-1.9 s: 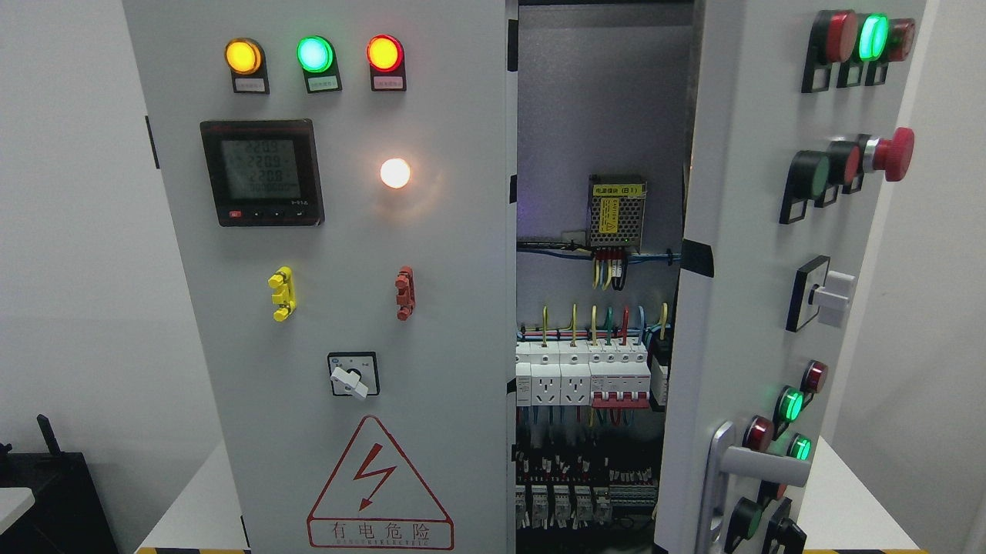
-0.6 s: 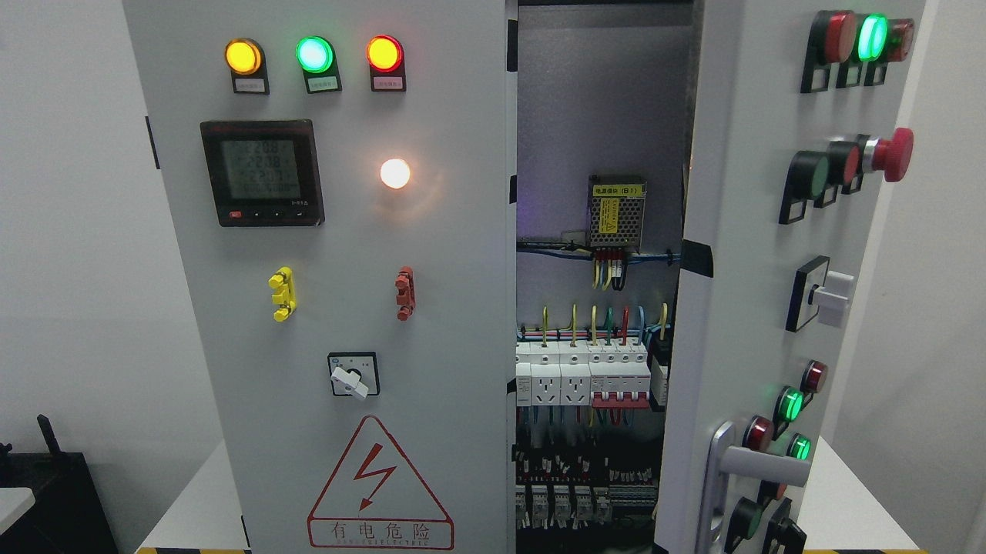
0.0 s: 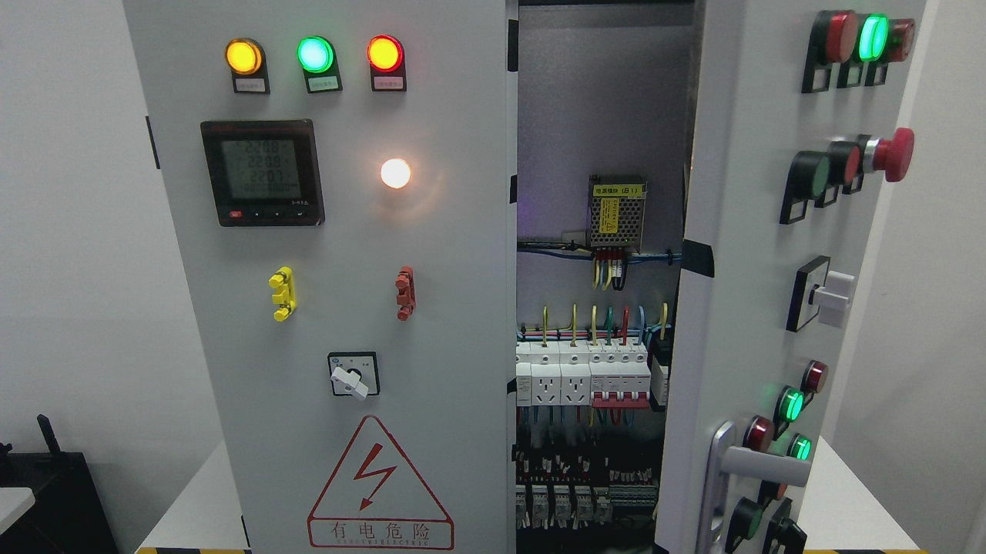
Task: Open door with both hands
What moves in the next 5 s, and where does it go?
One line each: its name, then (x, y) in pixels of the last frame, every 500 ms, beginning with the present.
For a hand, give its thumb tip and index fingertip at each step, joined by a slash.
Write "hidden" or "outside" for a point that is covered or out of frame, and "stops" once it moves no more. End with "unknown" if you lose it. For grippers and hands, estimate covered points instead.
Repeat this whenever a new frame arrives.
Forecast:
left hand: outside outside outside outside outside (56, 498)/(201, 480) (83, 412)/(237, 406) (166, 327)/(305, 350) (229, 282)/(362, 314) (288, 259)/(422, 300) (382, 239)/(514, 293)

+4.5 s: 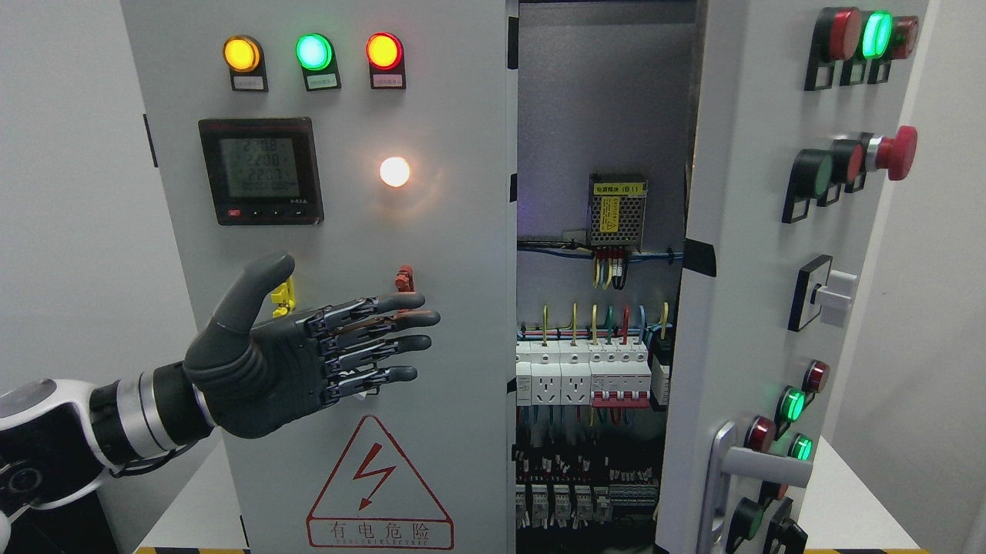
grey cabinet door with buttons and handle: (786, 277) (786, 277) (786, 277) (786, 277) (803, 277) (835, 277) (879, 280) (903, 291) (907, 294) (912, 297) (915, 300)
left hand: (288, 259)/(422, 300) (382, 239)/(515, 293) (477, 220)/(608, 286) (571, 200)/(701, 279) (631, 192)/(760, 274) (690, 192)/(821, 272) (751, 198)/(884, 285) (812, 206)/(950, 294) (874, 230)/(963, 320) (936, 254)/(976, 346) (984, 275)/(984, 371)

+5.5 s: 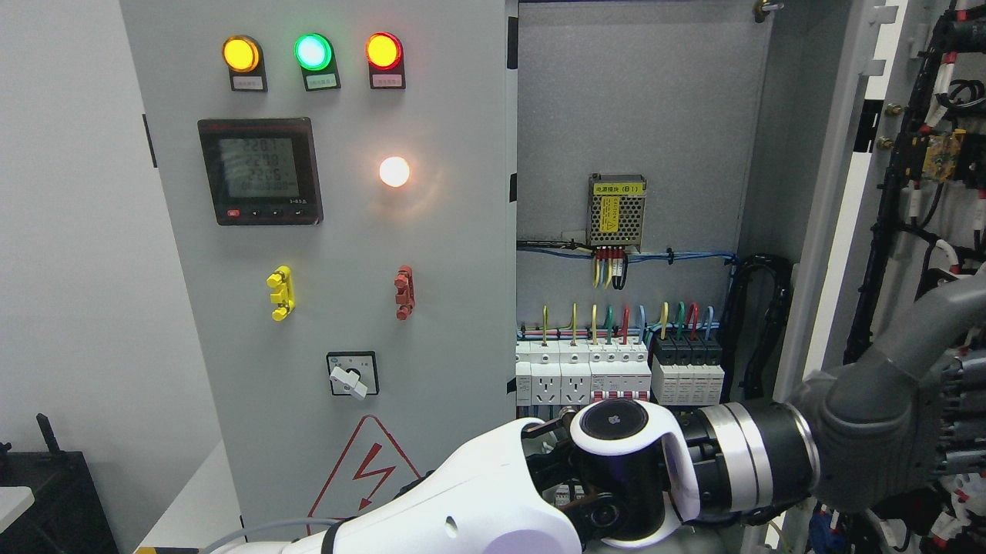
left hand: (984, 283)/(984, 380) (984, 303)/(984, 395) (984, 298)/(984, 390) (947, 278)/(984, 357) (828, 296)/(901, 358) (673, 346)/(758, 397) (535, 407)/(628, 448) (484, 491)/(569, 529) outside outside outside

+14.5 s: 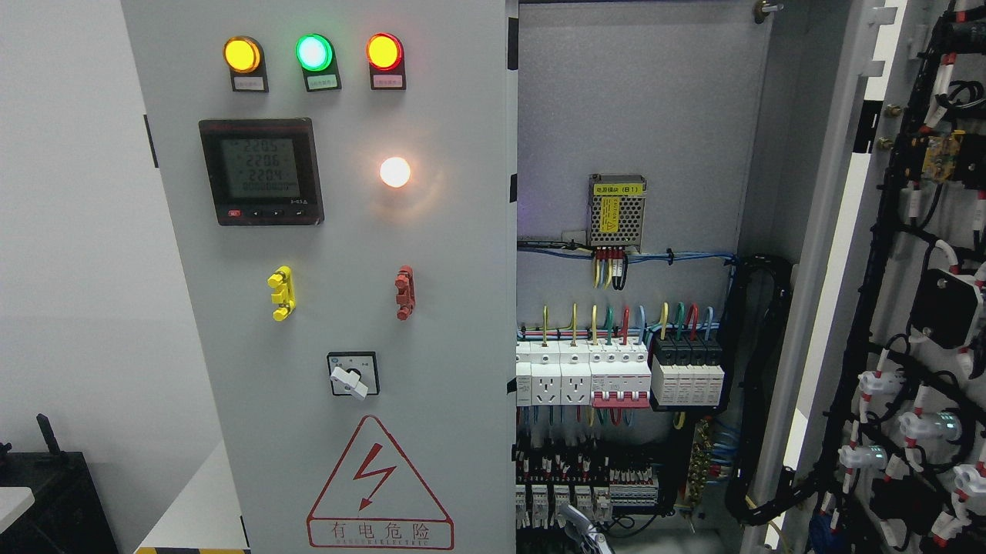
right hand: (601, 540)/(564, 508) (593, 512)/(557, 482) (584, 484)/(550, 456) (578, 459)/(544, 433) (578, 449)/(541, 429) (580, 438)/(543, 420) (575, 433)/(537, 417) (567, 429)/(529, 416) (562, 426)/(518, 413) (558, 424)/(510, 411) (555, 422)/(505, 412)

